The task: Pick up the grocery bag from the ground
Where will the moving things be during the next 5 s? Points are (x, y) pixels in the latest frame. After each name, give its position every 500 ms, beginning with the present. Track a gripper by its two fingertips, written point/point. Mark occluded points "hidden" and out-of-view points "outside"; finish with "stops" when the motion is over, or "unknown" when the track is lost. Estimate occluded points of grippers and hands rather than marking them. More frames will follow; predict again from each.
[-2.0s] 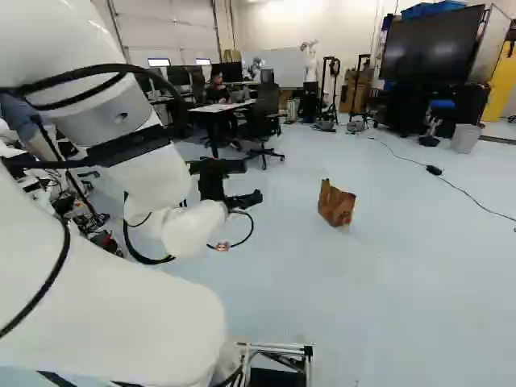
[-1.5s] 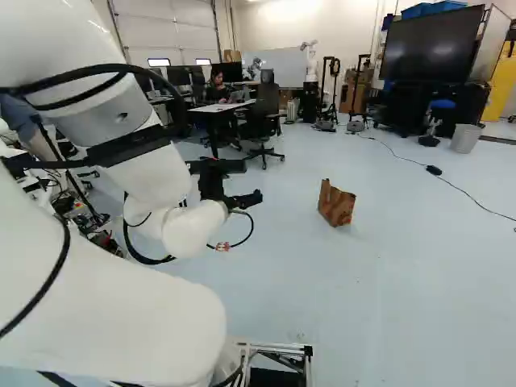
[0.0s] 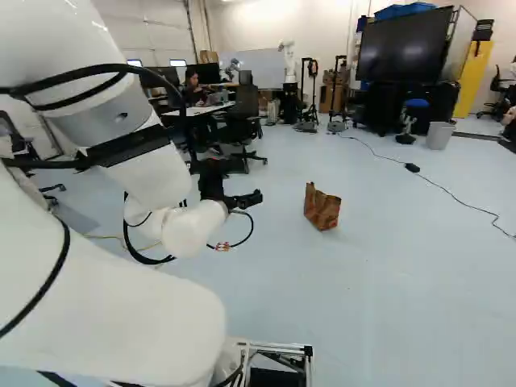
brown paper grocery bag: (322, 208) (295, 211) (282, 219) (273, 229) (265, 242) (259, 262) (255, 281) (254, 288) stops
robot's right gripper: (223, 191)/(259, 192) (223, 191)/(259, 192) (223, 191)/(259, 192) (223, 191)/(259, 192) (223, 191)/(259, 192) (223, 191)/(259, 192) (223, 191)/(259, 192) (225, 188)/(259, 188) (230, 189)/(263, 190) (241, 192)/(273, 194) (238, 189)/(268, 187)

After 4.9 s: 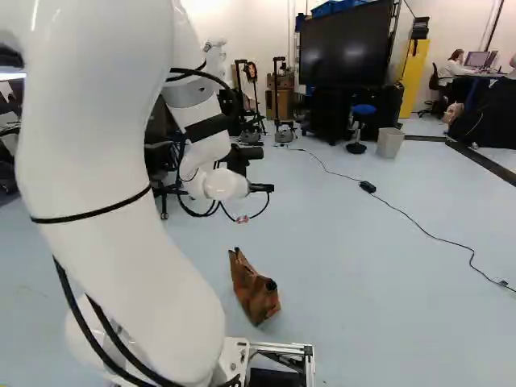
robot's right gripper: (239, 190)/(269, 189) (235, 192)/(263, 186) (229, 207)/(255, 197) (225, 226)/(247, 212) (229, 244)/(250, 228) (234, 257)/(253, 241) (237, 269)/(254, 252) (240, 279)/(256, 262) (241, 285)/(256, 268) (245, 282)/(252, 274) (248, 274)/(248, 274)

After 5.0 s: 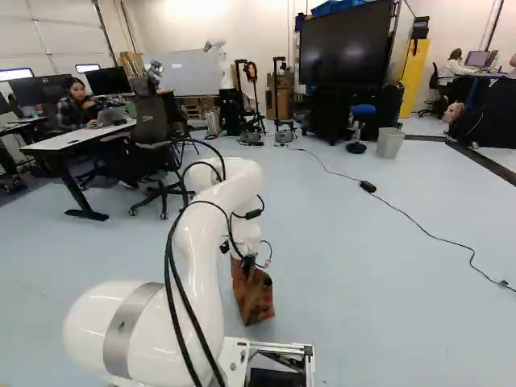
brown paper grocery bag: (252, 289) (251, 282) (247, 277) (243, 271) (239, 263) (235, 253) (232, 241) (231, 237) (230, 229) (231, 219) (234, 212)
robot's right gripper: (248, 274)/(248, 274) (247, 266)/(247, 266) (245, 258)/(245, 258) (242, 250)/(243, 249) (240, 241)/(241, 241) (237, 232)/(238, 231) (233, 222)/(234, 222) (232, 220)/(233, 220) (232, 215)/(233, 215) (233, 207)/(234, 207) (236, 198)/(237, 198)

